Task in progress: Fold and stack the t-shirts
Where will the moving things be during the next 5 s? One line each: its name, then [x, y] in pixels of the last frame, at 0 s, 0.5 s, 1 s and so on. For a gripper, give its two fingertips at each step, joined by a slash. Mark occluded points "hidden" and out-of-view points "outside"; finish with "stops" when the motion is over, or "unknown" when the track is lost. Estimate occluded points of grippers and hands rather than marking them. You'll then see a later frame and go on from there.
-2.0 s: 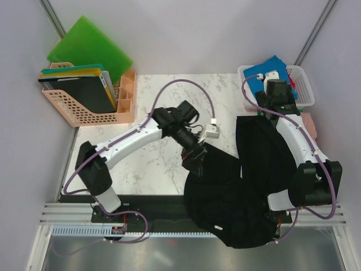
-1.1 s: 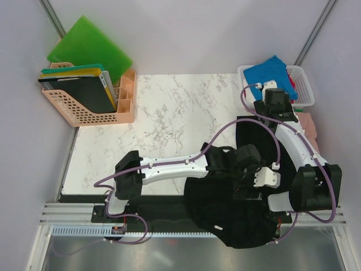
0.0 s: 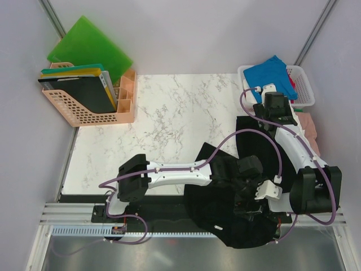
black t-shirt: [244, 185] [244, 185] [244, 185] [244, 185] [244, 184] [243, 178] [241, 171] [239, 169] stops
robot's left gripper: [255, 199]/[251, 219] [262, 194]/[258, 214] [265, 193]/[262, 212] [254, 201]/[252, 213] [251, 204]/[251, 204] [212, 174]/[212, 174] [185, 156]/[185, 156] [178, 152]/[178, 152] [180, 153]/[180, 153] stops
robot's right gripper: [266, 119]/[286, 115] [266, 120]/[285, 116] [267, 120]/[286, 115] [266, 122]/[285, 117] [265, 122]/[283, 118] [260, 126]/[278, 120] [254, 118]/[270, 112] [254, 114]/[270, 108] [262, 122]/[278, 115] [267, 121]/[267, 121] [271, 110]/[278, 108]

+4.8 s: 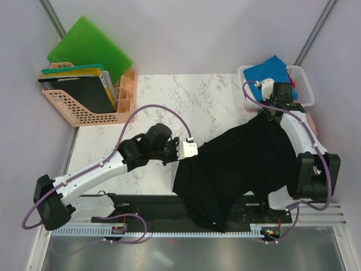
black t-shirt: [239, 167] [238, 167] [238, 167] [238, 167] [236, 166] [228, 164] [220, 163] [216, 163] [212, 163] [211, 161] [216, 149]
robot's left gripper: [181, 154]/[181, 154] [181, 154]/[181, 154] [181, 154]/[181, 154] [181, 154]/[181, 155] [180, 153]/[180, 153] [166, 130]/[166, 130] [158, 122]/[158, 122] [146, 122]/[146, 122] [146, 130]/[146, 130] [147, 134]/[147, 134] [149, 143]/[149, 143]
robot's right gripper: [271, 114]/[271, 114] [265, 114]/[283, 107] [260, 133]/[271, 128] [257, 133]/[266, 129] [261, 129]/[278, 122] [265, 142]/[284, 136] [262, 142]/[279, 137] [250, 137]/[266, 131] [226, 128]/[238, 121] [225, 124]/[229, 121] [235, 106]/[235, 106]

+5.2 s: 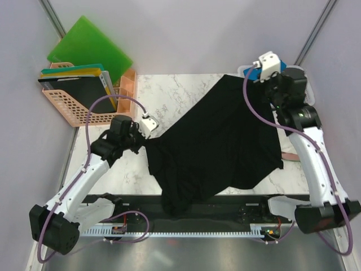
black t-shirt: [218, 145] [190, 131] [180, 123] [178, 124] [185, 146] [188, 143] [189, 141] [190, 140] [184, 149] stops
robot's left gripper: [144, 140]/[144, 141] [105, 94]/[105, 94] [83, 78]/[83, 79] [37, 109]/[37, 109] [54, 108]/[55, 109] [105, 98]/[106, 98] [127, 90]/[127, 90] [131, 87]/[131, 87] [129, 90]/[130, 90] [135, 96]/[135, 96] [136, 96]/[136, 96]
robot's right gripper: [260, 83]/[260, 83] [277, 92]/[277, 92] [278, 85]/[278, 85] [328, 81]/[328, 81] [297, 89]/[297, 89] [266, 95]/[266, 95] [247, 90]/[247, 90] [241, 84]/[241, 84] [241, 90]/[253, 86] [217, 115]/[224, 106] [201, 122]/[206, 114]

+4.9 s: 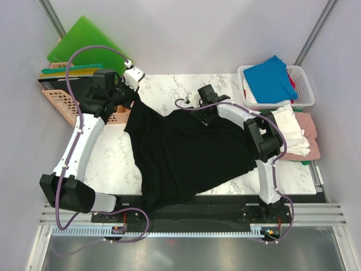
black t-shirt: [186, 151] [186, 151] [186, 149] [187, 144] [180, 139] [97, 170] [104, 161] [127, 154] [142, 158] [145, 161] [144, 161]
robot's left gripper: [136, 96]/[136, 96] [136, 96]/[136, 96] [137, 97]/[137, 97] [138, 103]/[138, 103] [116, 84]/[116, 84] [45, 95]/[45, 95] [88, 98]/[88, 98] [163, 91]/[163, 91] [198, 104]/[198, 105] [193, 106]/[195, 113] [173, 100]/[180, 112]
robot's right gripper: [203, 123]/[209, 116] [197, 118]/[202, 111] [202, 115]/[202, 115] [209, 108]/[209, 108] [256, 60]/[256, 60] [327, 65]/[327, 65] [260, 86]/[260, 86] [242, 112]/[242, 112] [229, 115]/[241, 107] [220, 124]/[233, 116] [219, 120]/[231, 113]

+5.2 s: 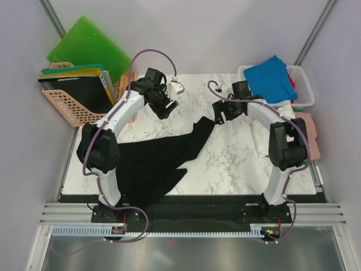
black t-shirt: [144, 161] [144, 161] [144, 161] [181, 141] [187, 138] stops
robot's left gripper: [160, 106]/[168, 118] [162, 109]/[170, 121] [162, 111]/[170, 123] [159, 118]/[167, 130] [153, 117]/[162, 129] [111, 100]/[128, 110] [106, 114]/[123, 122] [108, 116]/[125, 124] [109, 118]/[126, 126] [109, 118]/[126, 126] [113, 121]/[129, 129]
robot's right gripper: [215, 123]/[227, 117] [204, 123]/[215, 118] [204, 124]/[204, 124] [238, 97]/[238, 97] [237, 104]/[248, 99] [237, 129]/[250, 115] [191, 157]/[195, 141] [175, 162]/[177, 149] [167, 166]/[169, 152] [170, 162]/[170, 162] [177, 141]/[177, 141]

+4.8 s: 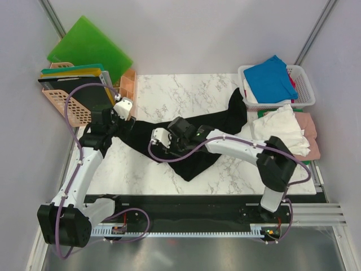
black t-shirt: [187, 138] [193, 135] [195, 129] [203, 126] [206, 127] [208, 128] [215, 126] [223, 124] stops
robot's left gripper: [111, 120]/[128, 128] [116, 122]/[132, 130] [123, 130]/[137, 139] [127, 133]/[140, 142] [140, 140]/[150, 149] [144, 143]/[153, 152] [160, 148]/[166, 157] [178, 140]/[185, 150] [177, 123]/[187, 133] [175, 129]/[185, 139] [176, 132]/[185, 142]
robot's right gripper: [173, 154]/[173, 154] [191, 107]/[191, 107] [209, 84]/[209, 84] [241, 55]/[241, 55] [248, 60]/[248, 60] [274, 72]/[274, 72] [299, 69]/[299, 69] [294, 79]/[294, 79] [289, 79]/[289, 79] [286, 79]/[286, 79] [282, 80]/[282, 80]

